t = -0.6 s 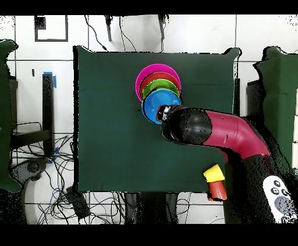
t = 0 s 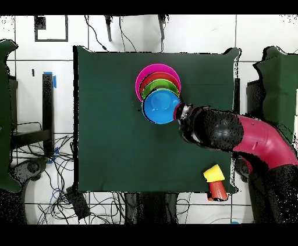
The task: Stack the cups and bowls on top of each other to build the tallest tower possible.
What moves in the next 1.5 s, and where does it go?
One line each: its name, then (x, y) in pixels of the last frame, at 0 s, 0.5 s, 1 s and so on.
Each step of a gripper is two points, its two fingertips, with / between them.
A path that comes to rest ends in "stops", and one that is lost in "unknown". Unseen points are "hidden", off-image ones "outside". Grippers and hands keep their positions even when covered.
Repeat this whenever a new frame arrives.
gripper: (181, 108)/(191, 112) (180, 113)/(190, 116) (173, 117)/(182, 119) (173, 125)/(182, 126)

